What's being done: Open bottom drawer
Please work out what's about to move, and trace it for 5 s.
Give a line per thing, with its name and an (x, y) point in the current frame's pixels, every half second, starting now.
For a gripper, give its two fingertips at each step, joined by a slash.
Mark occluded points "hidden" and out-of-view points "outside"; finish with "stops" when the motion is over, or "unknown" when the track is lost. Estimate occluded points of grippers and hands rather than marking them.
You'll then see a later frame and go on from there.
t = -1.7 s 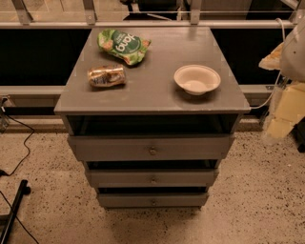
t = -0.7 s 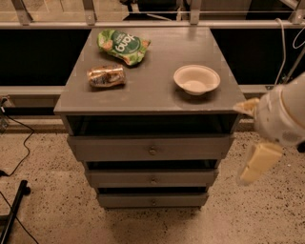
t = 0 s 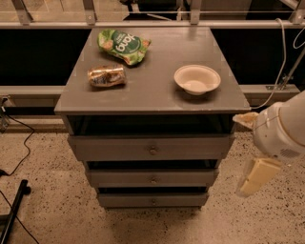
robot gripper with yellow fingers: (233, 119)/(240, 194) (218, 147)/(226, 217) (211, 156)/(221, 222) (205, 158)/(216, 221) (190, 172)/(203, 229) (185, 182)/(199, 238) (185, 188)/(198, 241) (188, 192)/(200, 242) (192, 198)/(203, 242) (190, 199)/(203, 242) (185, 201)/(199, 242)

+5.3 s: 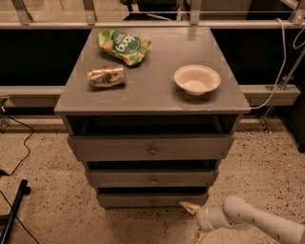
robot gripper with yellow fingers: (180, 203)/(195, 242) (175, 199)/(190, 239) (174, 196)/(188, 234) (175, 192)/(186, 229) (175, 188)/(184, 224) (176, 189)/(181, 220) (176, 189)/(177, 213) (177, 191)/(178, 211) (177, 194)/(178, 210) (177, 191)/(180, 218) (178, 187)/(183, 226)

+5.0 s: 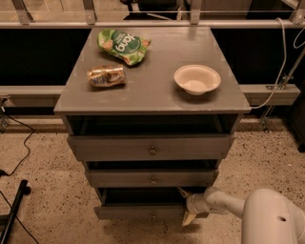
grey drawer with round knob: (152, 204) (152, 204) (152, 204) (152, 207) (153, 213) stops
robot gripper with yellow fingers: (178, 187)/(183, 226) (177, 192)/(182, 226) (176, 197)/(181, 226) (178, 207)/(179, 225) (180, 220)/(182, 233) (179, 217)/(181, 229) (179, 207)/(182, 235) (177, 199)/(184, 238) (178, 200)/(183, 231) (179, 204)/(182, 221) (181, 206)/(182, 215)

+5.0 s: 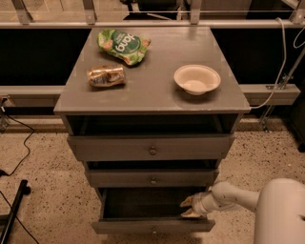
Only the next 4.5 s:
grey drawer with round knob: (153, 212) (153, 212) (153, 212) (153, 213) (153, 216) (153, 218) stops
robot gripper with yellow fingers: (181, 206)/(182, 215) (183, 209)/(183, 213) (183, 211)/(184, 213) (182, 215)/(183, 217) (181, 223)/(182, 225) (180, 230)/(181, 232) (183, 235)/(184, 238) (194, 231)/(195, 237) (205, 228)/(206, 237) (207, 214)/(214, 242)

